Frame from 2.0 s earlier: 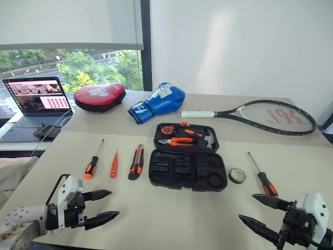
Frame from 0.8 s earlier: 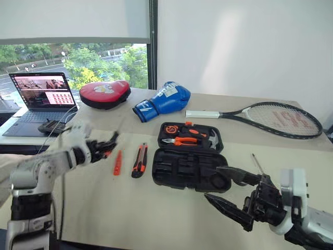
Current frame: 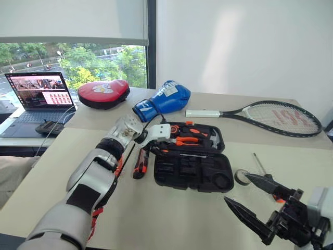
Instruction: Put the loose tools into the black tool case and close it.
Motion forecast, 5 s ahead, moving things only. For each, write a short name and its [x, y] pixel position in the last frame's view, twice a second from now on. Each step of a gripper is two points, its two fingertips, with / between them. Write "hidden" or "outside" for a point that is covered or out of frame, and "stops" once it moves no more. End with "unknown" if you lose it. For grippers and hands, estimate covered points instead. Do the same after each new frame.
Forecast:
black tool case: [193, 158] [194, 158] [193, 156] [193, 155] [191, 155] [193, 155] [190, 155] [188, 155] stops
black and orange screwdriver: [178, 154] [184, 154] [185, 152] [184, 153] [182, 153] [183, 153] [180, 153] [178, 153] stops
black and orange screwdriver: [271, 181] [271, 181] [272, 181] [272, 181] [269, 179] [272, 180] [269, 178] [268, 177] [267, 166] [225, 161] [206, 160]
left gripper: [168, 151]/[166, 156] [175, 152]/[174, 158] [176, 149]/[175, 157] [186, 150]/[185, 155] [189, 151]/[188, 155] [174, 121]/[183, 138] [147, 113]/[160, 128] [166, 143]/[171, 166] [173, 152]/[178, 176] [158, 149]/[165, 170] [150, 158]/[157, 178]
right gripper: [245, 174]/[224, 197] [259, 179]/[239, 203] [266, 172]/[253, 199] [263, 171]/[247, 195] [262, 162]/[240, 177] [273, 163]/[251, 169] [271, 179]/[265, 181] [266, 176]/[261, 179] [268, 165]/[262, 168] [228, 158]/[224, 163] [208, 157]/[204, 162]

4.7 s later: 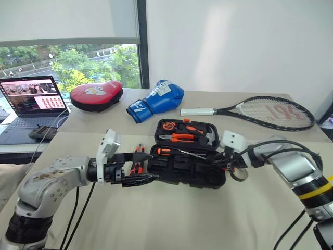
black tool case: [187, 154] [185, 154] [184, 154] [183, 155] [181, 157] [178, 159] [180, 159] [184, 159] stops
black and orange screwdriver: [177, 153] [176, 153] [175, 153] [174, 153] [172, 154] [169, 156] [171, 156] [175, 156] stops
black and orange screwdriver: [209, 160] [203, 160] [197, 160] [194, 161] [192, 162] [188, 165] [190, 166] [194, 166] stops
orange voltage tester pen: [115, 167] [114, 167] [112, 167] [112, 167] [111, 167] [109, 168] [111, 167] [117, 157] [156, 160] [172, 163] [169, 162]
roll of black tape: [239, 173] [238, 173] [236, 173] [235, 172] [235, 172] [232, 173] hidden hidden [237, 174] stops
left gripper: [153, 156]/[159, 177] [148, 159]/[155, 179] [143, 161]/[151, 181] [141, 161]/[150, 180] [140, 158]/[151, 175] [124, 154]/[138, 166] [109, 170]/[121, 170] [110, 166]/[118, 166] [142, 161]/[144, 165] [157, 158]/[157, 165] [155, 157]/[155, 164]
right gripper: [211, 157]/[207, 162] [205, 157]/[201, 162] [200, 157]/[195, 162] [195, 156]/[192, 162] [190, 151]/[189, 162] [185, 160]/[184, 164] [189, 155]/[183, 177] [198, 159]/[190, 186] [217, 169]/[205, 195] [227, 174]/[213, 199] [229, 176]/[215, 199]

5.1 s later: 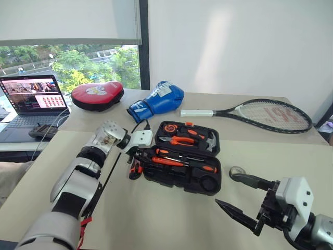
roll of black tape: [237, 174] [237, 174] [237, 176] [235, 176] [238, 177] stops
left gripper: [155, 157]/[153, 164] [169, 155]/[165, 159] [171, 163]/[169, 167] [172, 165]/[170, 169] [163, 145]/[159, 155] [161, 160]/[158, 166] [160, 165]/[158, 168] [163, 156]/[161, 160] [169, 157]/[166, 162] [171, 158]/[169, 162] [161, 162]/[160, 166]
right gripper: [229, 176]/[215, 199] [229, 175]/[213, 199] [229, 175]/[213, 198] [228, 173]/[213, 198] [229, 176]/[213, 200] [229, 177]/[214, 201] [226, 176]/[211, 200] [222, 173]/[207, 196] [222, 172]/[206, 195] [223, 173]/[207, 196] [222, 170]/[205, 193]

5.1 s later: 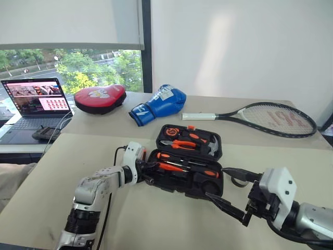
black tool case: [186, 162] [188, 160] [189, 158] [190, 156] [189, 156] [188, 156] [187, 156] [186, 156] [188, 156] stops
black and orange screwdriver: [177, 159] [178, 157] [180, 154] [181, 153] [180, 153] [179, 153] [178, 153] [177, 153] [179, 152] stops
orange voltage tester pen: [170, 167] [172, 164] [173, 161] [174, 159] [173, 159] [171, 159] [170, 159] [169, 159] [171, 159] stops
orange and black utility knife: [138, 165] [140, 164] [141, 163] [141, 163] [139, 164] [138, 164] [136, 164] [134, 163] [153, 165] [173, 168] [173, 169]
left gripper: [159, 163]/[157, 167] [163, 160]/[161, 164] [164, 157]/[163, 160] [166, 154]/[165, 158] [166, 153]/[164, 157] [164, 150]/[164, 154] [148, 158]/[151, 160] [131, 165]/[139, 166] [144, 164]/[149, 170] [160, 162]/[160, 172] [164, 163]/[164, 171]
right gripper: [221, 169]/[205, 193] [219, 172]/[204, 195] [220, 175]/[205, 198] [220, 175]/[205, 198] [218, 176]/[203, 199] [219, 178]/[204, 200] [218, 174]/[204, 198] [217, 171]/[204, 196] [222, 174]/[209, 198] [229, 180]/[213, 203] [229, 178]/[214, 202]

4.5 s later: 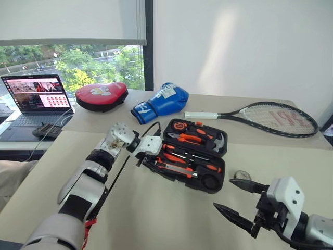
roll of black tape: [242, 178] [241, 178] [240, 177] [238, 177] [238, 174] [237, 171] [217, 168] [212, 180] [209, 180] stops
left gripper: [160, 162]/[160, 172] [164, 163]/[164, 171] [169, 164]/[168, 170] [172, 166]/[170, 169] [169, 170]/[171, 181] [166, 174]/[172, 192] [161, 176]/[170, 198] [154, 171]/[163, 191] [152, 157]/[164, 171] [153, 156]/[164, 170] [159, 145]/[164, 154]
right gripper: [229, 180]/[213, 203] [229, 178]/[214, 202] [229, 176]/[214, 201] [229, 175]/[214, 200] [231, 173]/[221, 190] [233, 171]/[227, 181] [213, 169]/[210, 176] [207, 179]/[199, 193] [204, 176]/[200, 184] [202, 171]/[199, 178] [208, 157]/[205, 162]

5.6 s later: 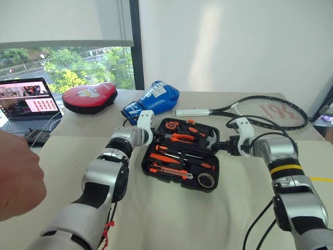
black tool case: [182, 155] [183, 157] [183, 162] [168, 184] [171, 185] [170, 185] [169, 185] [172, 185] [171, 183] [177, 161] [176, 172]
black and orange screwdriver: [174, 152] [172, 160] [171, 168] [158, 180] [163, 178] [163, 178] [162, 179] [164, 179] [164, 177] [168, 161] [165, 166]
black and orange screwdriver: [192, 162] [192, 169] [193, 176] [180, 194] [185, 193] [184, 193] [184, 194] [186, 194] [185, 191] [188, 171] [186, 175]
orange voltage tester pen: [165, 158] [165, 170] [164, 180] [148, 190] [153, 187] [152, 187] [151, 188] [154, 188] [154, 186] [160, 170] [158, 173]
orange and black utility knife: [169, 171] [171, 183] [171, 194] [149, 206] [156, 204] [155, 204] [154, 205] [157, 205] [156, 203] [165, 183] [163, 187]
roll of black tape: [206, 180] [210, 188] [214, 195] [191, 219] [197, 219] [196, 218] [196, 219] [198, 220] [197, 216] [205, 190] [202, 194]
left gripper: [165, 134]/[164, 138] [153, 141]/[153, 145] [144, 149]/[143, 153] [131, 158]/[132, 161] [108, 155]/[117, 164] [133, 148]/[137, 154] [154, 141]/[153, 145] [155, 145]/[153, 149] [154, 142]/[153, 146] [153, 129]/[152, 134] [138, 148]/[138, 152]
right gripper: [213, 144]/[211, 148] [217, 144]/[215, 147] [221, 146]/[218, 149] [215, 176]/[212, 183] [213, 193]/[212, 195] [219, 177]/[213, 181] [217, 162]/[215, 166] [214, 164]/[212, 167] [216, 157]/[215, 162] [216, 138]/[215, 143] [220, 165]/[218, 168]

